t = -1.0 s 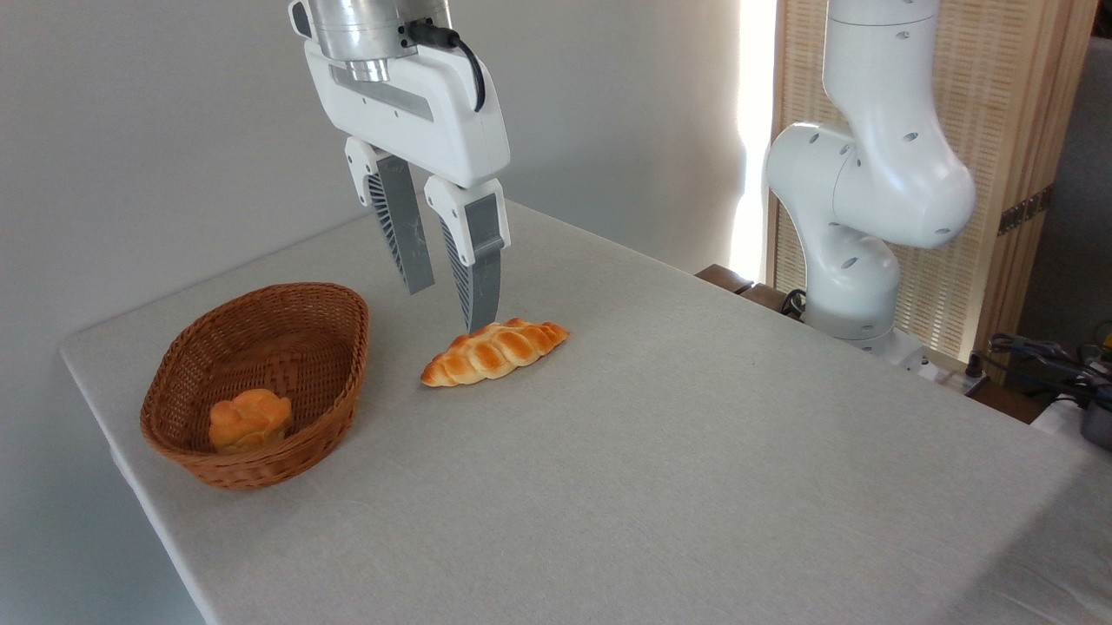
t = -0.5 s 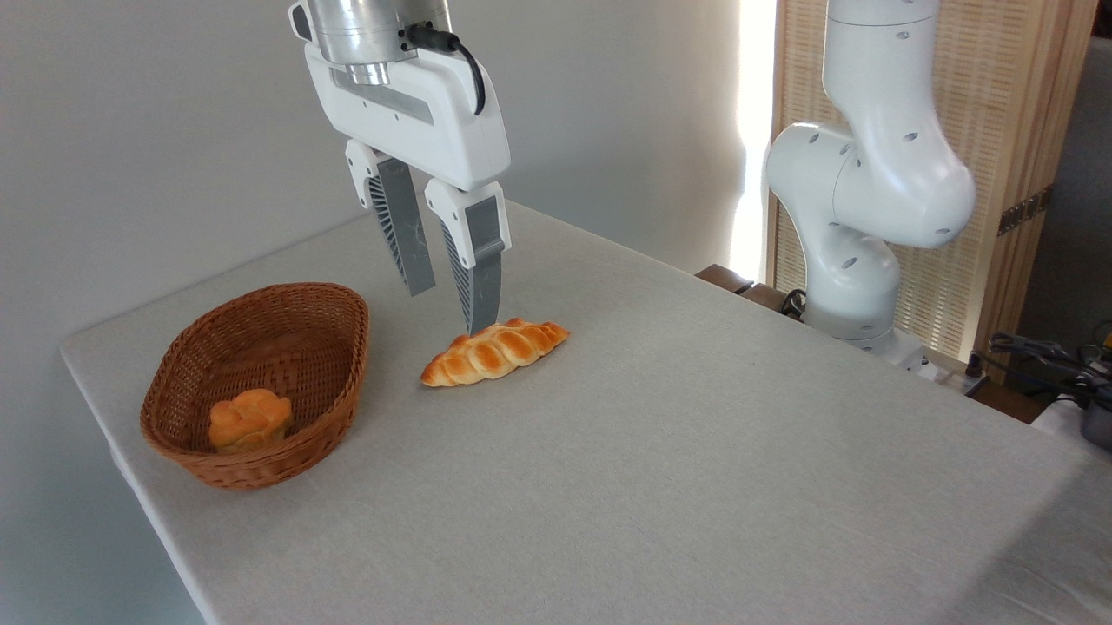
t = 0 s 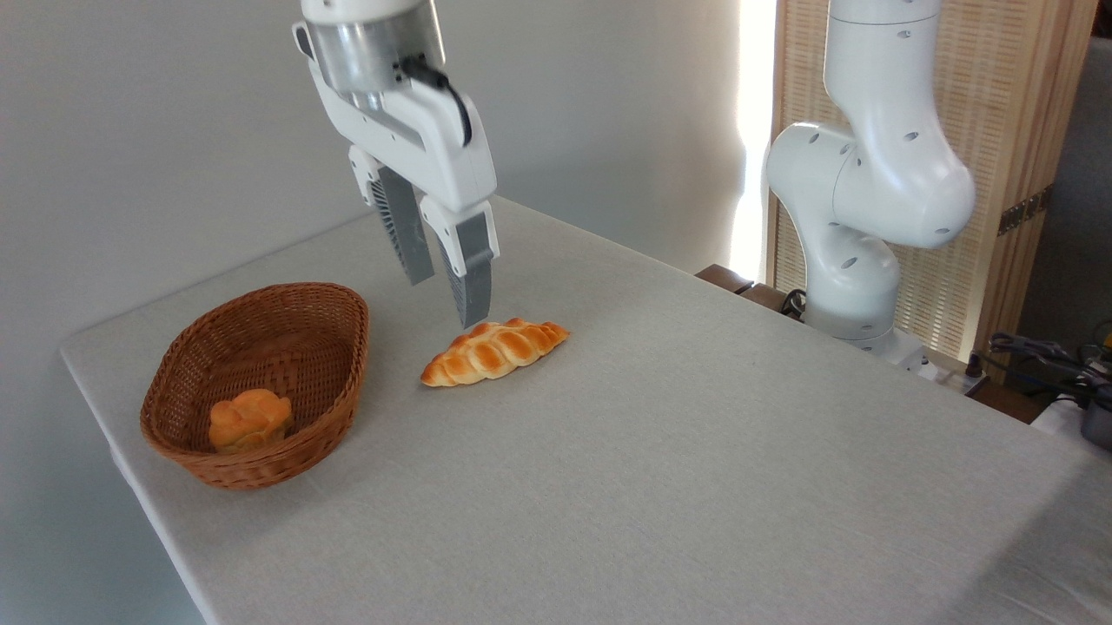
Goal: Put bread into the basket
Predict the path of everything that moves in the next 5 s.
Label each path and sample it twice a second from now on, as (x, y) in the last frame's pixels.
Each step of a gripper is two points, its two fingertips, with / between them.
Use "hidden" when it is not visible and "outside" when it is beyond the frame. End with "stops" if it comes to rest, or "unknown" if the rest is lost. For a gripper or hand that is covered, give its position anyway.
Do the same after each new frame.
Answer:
long golden croissant: (495, 352) (495, 352) (495, 352) (495, 352) (495, 352) (495, 352) (477, 348) (394, 332) (310, 317) (289, 314) (284, 313)
white gripper with gray fingers: (420, 279)/(473, 325) (460, 292)/(500, 333) (472, 317)/(502, 355) (470, 331)/(498, 369) (474, 340)/(502, 379) (475, 342)/(500, 376) (464, 346)/(477, 365) (383, 332)/(394, 351) (303, 317)/(310, 336) (280, 309)/(292, 334) (272, 301)/(291, 335)

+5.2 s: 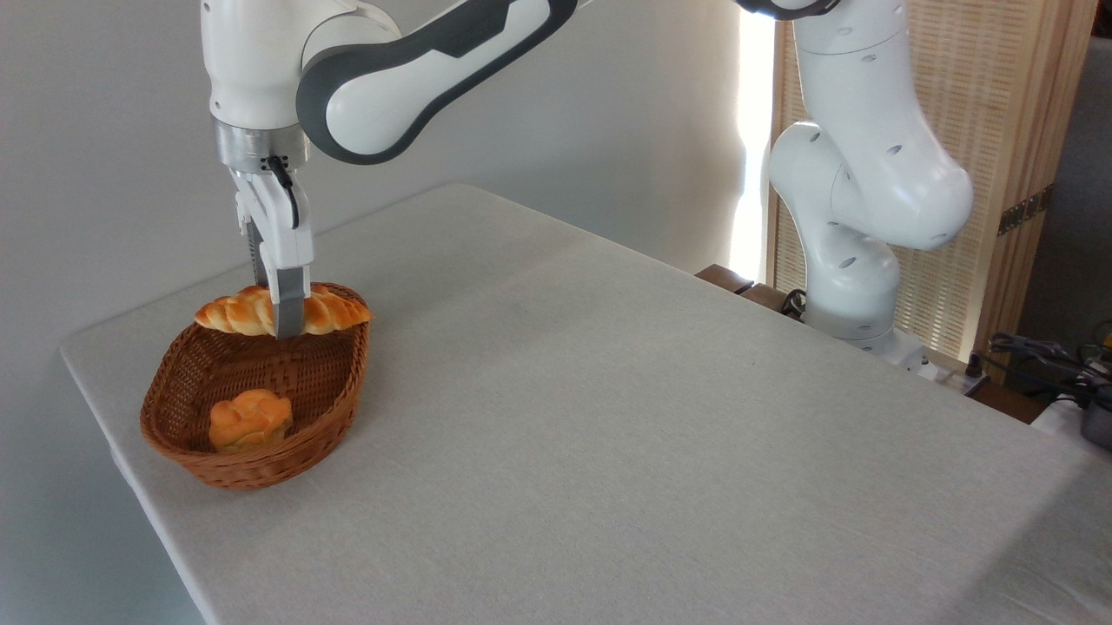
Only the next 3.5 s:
long golden croissant: (281, 312) (286, 325) (299, 358) stops
white gripper with gray fingers: (269, 299)/(290, 335) (266, 296)/(289, 338) (262, 295)/(285, 337) (312, 281)/(342, 321) (363, 286)/(412, 323) (382, 292)/(442, 329) (389, 291)/(452, 327) (396, 283)/(462, 318)

